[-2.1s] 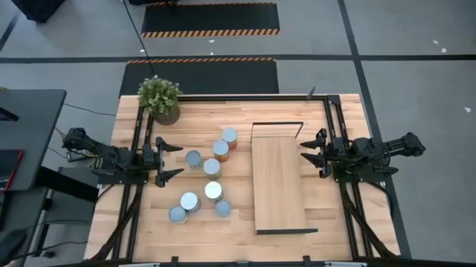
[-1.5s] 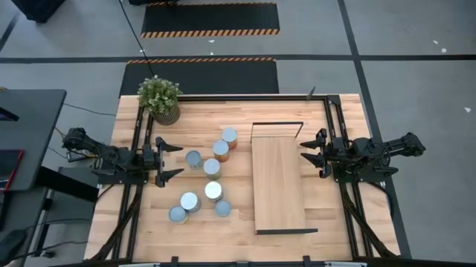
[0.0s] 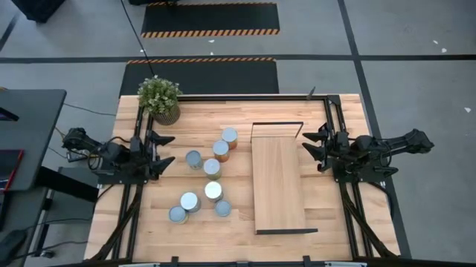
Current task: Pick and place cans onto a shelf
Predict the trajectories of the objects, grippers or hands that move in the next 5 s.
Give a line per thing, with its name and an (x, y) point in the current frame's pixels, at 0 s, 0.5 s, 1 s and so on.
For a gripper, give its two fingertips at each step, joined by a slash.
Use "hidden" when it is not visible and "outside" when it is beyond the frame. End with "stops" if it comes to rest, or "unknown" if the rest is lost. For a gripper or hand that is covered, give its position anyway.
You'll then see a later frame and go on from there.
orange-red labelled can: (230, 138) (230, 138) (230, 138) hidden hidden (230, 138) (230, 135) (231, 131) (254, 112) (272, 110) (283, 110)
robot's left gripper: (176, 138)/(176, 157) (181, 143)/(181, 162) (183, 139)/(186, 157) stops
robot's right gripper: (302, 143)/(302, 134) (286, 143)/(288, 133) (259, 148)/(260, 138) (239, 151)/(239, 138) (233, 149)/(232, 131) (230, 143)/(227, 125) (231, 146)/(228, 128) (227, 134)/(226, 116) (243, 101)/(253, 88) (266, 108)/(278, 98) (274, 110)/(287, 100)

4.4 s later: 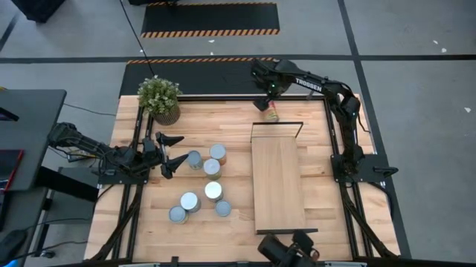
orange-red labelled can: (270, 111) (282, 110) (297, 107) (304, 107) (307, 107) (307, 108) (307, 107) (299, 99) (282, 102) (273, 135) (282, 165)
robot's left gripper: (184, 138)/(188, 155) (185, 138)/(189, 155) (185, 139)/(189, 155) (184, 137)/(189, 154) (183, 136)/(189, 152) (183, 136)/(189, 152) (183, 136)/(189, 152) (183, 136)/(189, 152) (182, 135)/(188, 151) (184, 137)/(188, 153) (198, 145)/(202, 162)
robot's right gripper: (264, 108)/(276, 97) (273, 110)/(286, 100) (282, 98)/(295, 86) (301, 107)/(316, 99) (302, 115)/(316, 107) (302, 115)/(315, 108) (305, 114)/(316, 108) (298, 107)/(308, 98) (280, 110)/(288, 98) (274, 148)/(278, 133) (288, 175)/(291, 159)

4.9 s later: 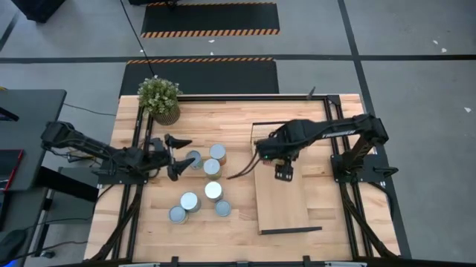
orange-red labelled can: (277, 158) (296, 182) (305, 189) (302, 196) (297, 199) (294, 201) (296, 204) (297, 206) (297, 208) (292, 208) (292, 208)
robot's left gripper: (193, 142)/(196, 159) (214, 151)/(218, 170) (217, 157)/(220, 176) stops
robot's right gripper: (283, 169)/(286, 153) (300, 191)/(305, 177) (306, 196)/(316, 186) (306, 197)/(316, 188) (297, 205)/(309, 198) (289, 205)/(304, 201) (294, 206)/(311, 205) (292, 209)/(309, 208) (287, 205)/(304, 205) (282, 195)/(298, 195) (269, 173)/(275, 163)

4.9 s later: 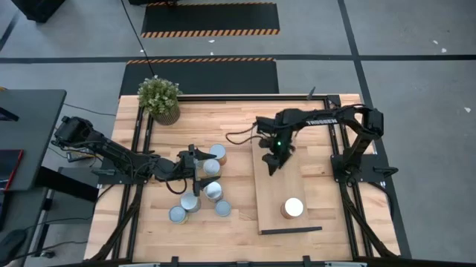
teal labelled can: (194, 159) hidden hidden hidden hidden (194, 159) (194, 159) (194, 158) (197, 150) (226, 149) (253, 183)
robot's left gripper: (217, 156)/(220, 176) (216, 147)/(222, 164) (216, 152)/(223, 170) (209, 151)/(215, 170) (186, 144)/(195, 161) (179, 151)/(187, 167) (186, 150)/(192, 167) (191, 154)/(196, 166) (189, 141)/(193, 152) (223, 135)/(226, 148) (251, 175)/(250, 188)
robot's right gripper: (271, 176)/(279, 170) (256, 172)/(254, 156) (250, 181)/(247, 163) (262, 182)/(262, 163) (274, 173)/(275, 154) (279, 175)/(281, 157) (284, 174)/(288, 155) (282, 176)/(286, 156) (281, 176)/(285, 156) (282, 173)/(286, 153) (291, 164)/(297, 144)

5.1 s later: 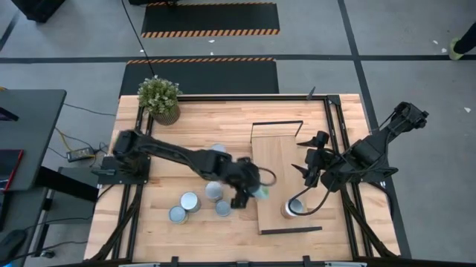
teal labelled can: (258, 191) (269, 211) stops
robot's left gripper: (256, 182)/(255, 195) (267, 200)/(262, 213) (269, 203)/(263, 217) (270, 197)/(262, 217) (257, 181)/(250, 200) (239, 168)/(236, 185) (221, 150)/(224, 164) (213, 144)/(220, 157) (211, 147)/(216, 161) (194, 180)/(199, 195) (176, 194)/(183, 210)

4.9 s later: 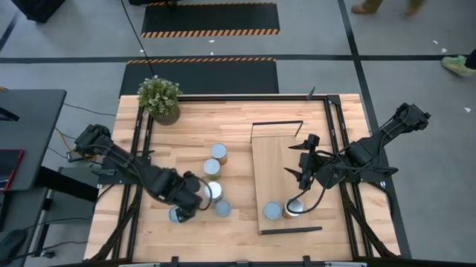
blue labelled can: hidden (190, 202) (190, 202) (190, 202) hidden hidden (210, 188) (213, 184) (236, 183) (261, 181) (266, 175)
can with shiny silver lid: (214, 192) (214, 192) (214, 192) (214, 192) (214, 192) (214, 192) (217, 192) (223, 190) stops
robot's left gripper: (181, 192)/(188, 207) (172, 197)/(182, 213) (176, 195)/(185, 211) (175, 201)/(185, 217) (181, 198)/(191, 213) (190, 194)/(198, 210) (189, 187)/(196, 202) (198, 174)/(206, 189) (238, 176)/(244, 191) (260, 168)/(263, 184) (265, 163)/(264, 179)
robot's right gripper: (285, 168)/(289, 148) (284, 169)/(288, 149) (284, 169)/(288, 149) (284, 169)/(287, 149) (283, 170)/(286, 150) (283, 170)/(286, 150) (283, 171)/(285, 151) (288, 166)/(291, 146) (289, 167)/(292, 146) (294, 164)/(296, 143) (293, 169)/(295, 149)

